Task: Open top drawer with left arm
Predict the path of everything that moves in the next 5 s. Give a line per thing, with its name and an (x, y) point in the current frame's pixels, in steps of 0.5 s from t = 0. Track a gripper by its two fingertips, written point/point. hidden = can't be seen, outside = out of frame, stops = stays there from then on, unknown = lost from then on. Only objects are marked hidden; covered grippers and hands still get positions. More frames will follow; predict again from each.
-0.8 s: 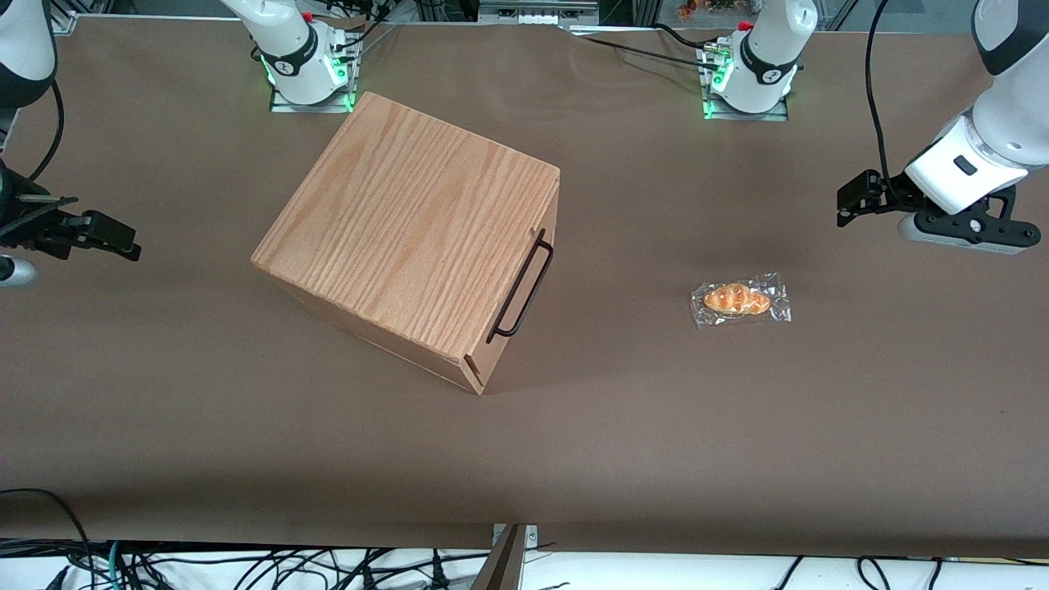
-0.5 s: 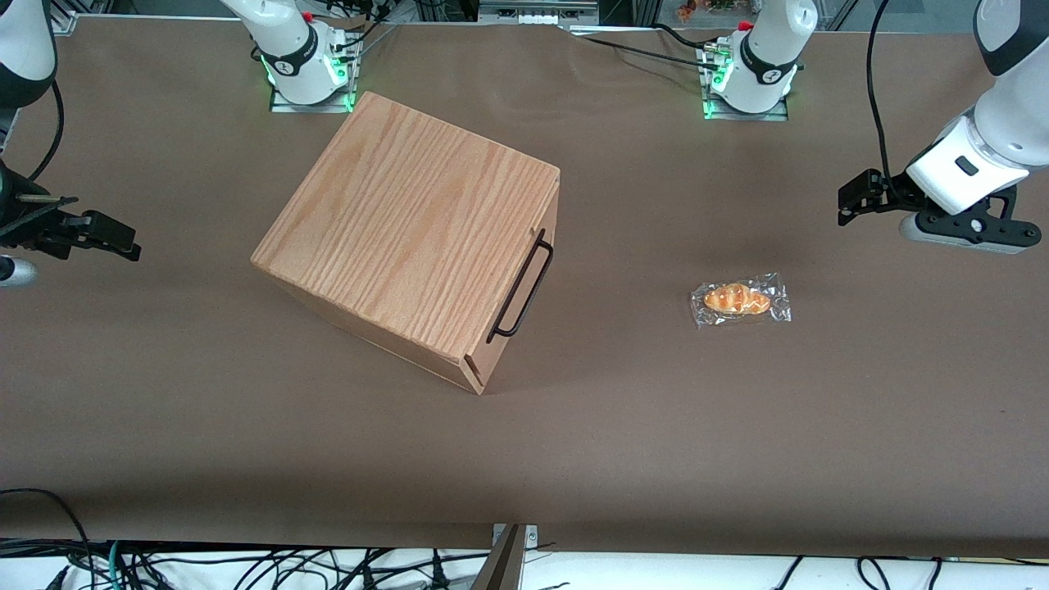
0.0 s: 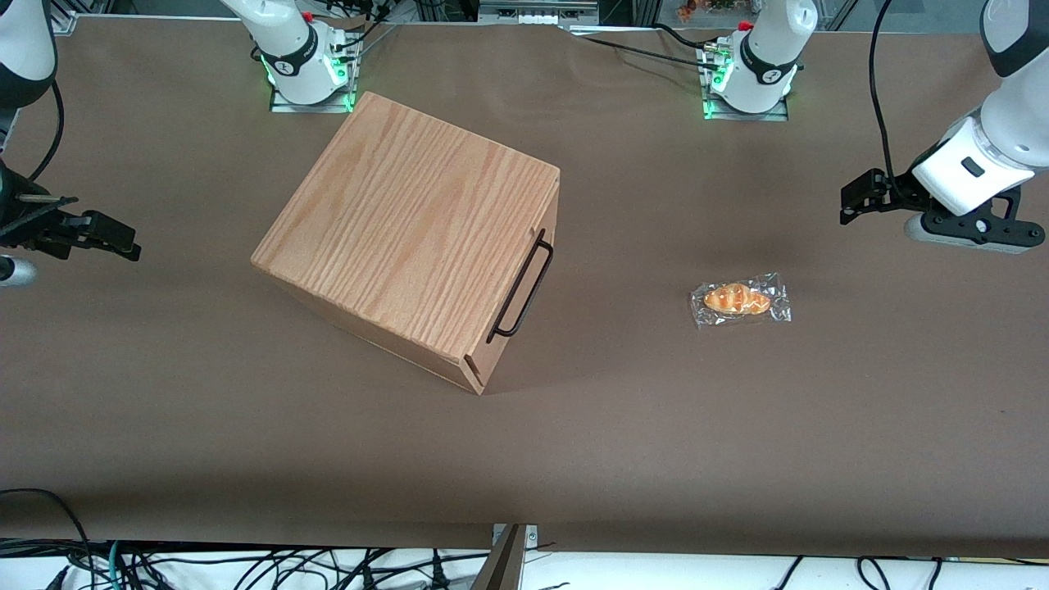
wooden top drawer with black handle: (456, 259) (456, 259) (456, 259) (456, 259) (456, 259) (456, 259) (456, 259) (456, 259) (456, 259) (469, 265) (495, 276)
gripper: (844, 219)/(908, 228) (844, 219)/(908, 227) (843, 217)/(906, 226) (809, 203)/(870, 216) (715, 219)/(770, 242) (610, 255)/(656, 281) (543, 266)/(589, 293) (526, 276)/(571, 302) (525, 285)/(569, 311) (537, 293)/(581, 319) (583, 313)/(628, 337)

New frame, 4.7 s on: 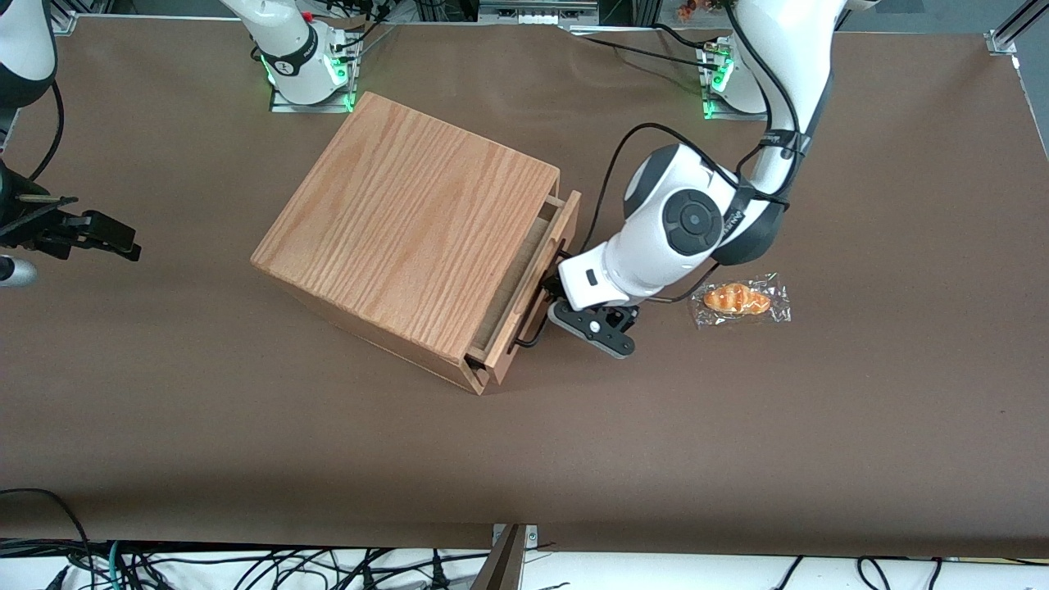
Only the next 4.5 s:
wooden top drawer with black handle: (479, 269) (509, 282) (539, 295) (546, 298) stops
gripper: (549, 299)/(594, 324) (603, 321)/(649, 345) (615, 325)/(661, 348) (622, 326)/(668, 349) (628, 328)/(674, 351) (628, 328)/(674, 351) (620, 326)/(664, 345) (625, 321)/(670, 340) (674, 289)/(722, 311) (783, 270)/(844, 288)

